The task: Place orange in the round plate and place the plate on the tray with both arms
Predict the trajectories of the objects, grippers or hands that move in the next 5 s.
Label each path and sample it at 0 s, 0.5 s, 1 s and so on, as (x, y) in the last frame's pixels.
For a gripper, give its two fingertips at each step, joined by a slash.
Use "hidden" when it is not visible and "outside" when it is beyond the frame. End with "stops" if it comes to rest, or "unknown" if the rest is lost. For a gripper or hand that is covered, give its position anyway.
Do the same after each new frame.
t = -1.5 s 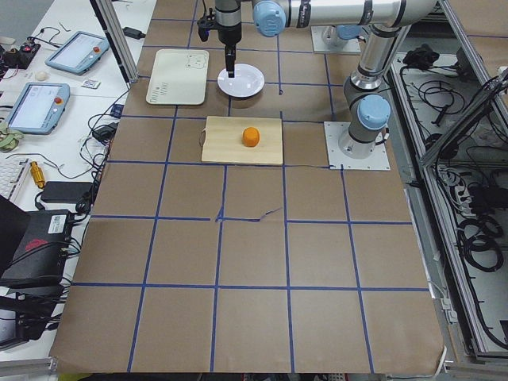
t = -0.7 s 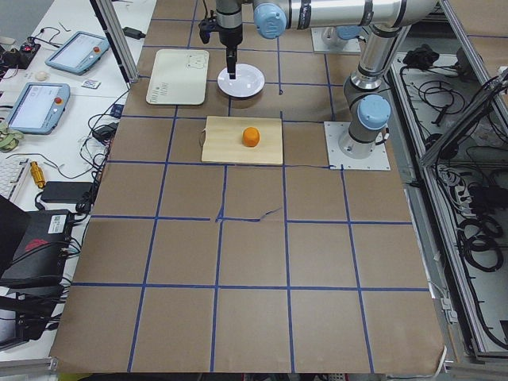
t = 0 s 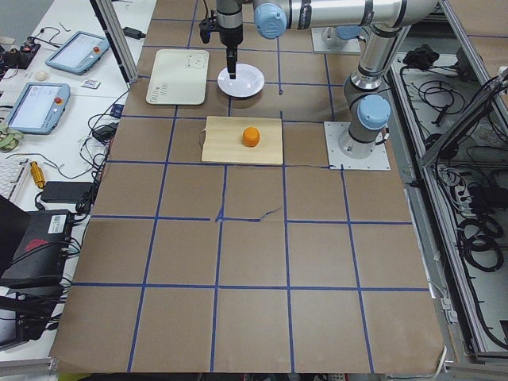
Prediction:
orange: (251, 137) (251, 137) (251, 137) (251, 137) (251, 137) (251, 137) (251, 137) (251, 137) (251, 137) (247, 134) (235, 117)
robot's left gripper: (234, 79)/(235, 63) (234, 79)/(235, 63) (232, 79)/(232, 63) (230, 85)/(230, 69) (236, 107)/(235, 92) (240, 122)/(237, 107) (247, 132)/(241, 116) (252, 140)/(245, 124) (253, 144)/(247, 129) (252, 142)/(247, 131) (234, 129)/(226, 119)

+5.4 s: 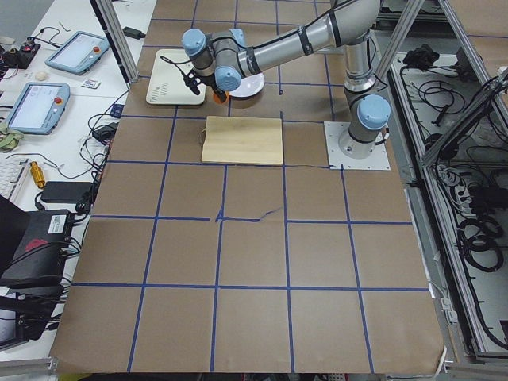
orange: (221, 94) (229, 89) (236, 84) (238, 83) (238, 83) (238, 83) (238, 83) (238, 83) (238, 83) (226, 79) (214, 74)
round white plate: (240, 80) (240, 80) (240, 80) (240, 80) (240, 80) (240, 80) (240, 80) (240, 80) (240, 80) (229, 75) (217, 71)
robot's left gripper: (224, 102)/(216, 92) (233, 86)/(226, 77) (240, 81)/(233, 72) (231, 84)/(222, 71) (209, 101)/(203, 88) (207, 103)/(201, 89) (209, 97)/(208, 82) (217, 90)/(220, 74) (228, 86)/(230, 70) (231, 83)/(233, 66) (232, 83)/(233, 67)
robot's right gripper: outside outside outside outside (232, 26)/(233, 19) (238, 58)/(241, 52) (240, 72)/(243, 67) (241, 74)/(244, 69) (242, 75)/(243, 73) (240, 74)/(241, 73) (232, 69)/(232, 68)

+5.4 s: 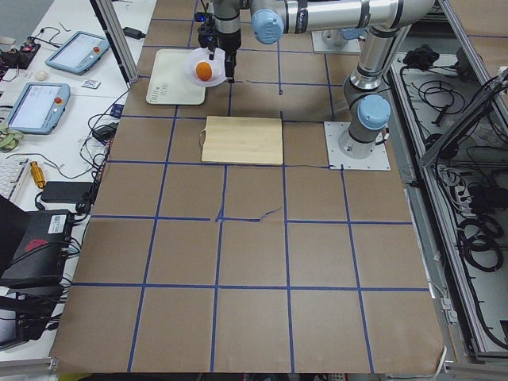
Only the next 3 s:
orange: (204, 71) (185, 75) (182, 77) stops
round white plate: (207, 67) (189, 71) (186, 74) stops
robot's right gripper: (212, 60)/(213, 60) (192, 64)/(193, 63) (191, 66)/(192, 66) (181, 55)/(186, 51) (186, 29)/(189, 20) outside outside

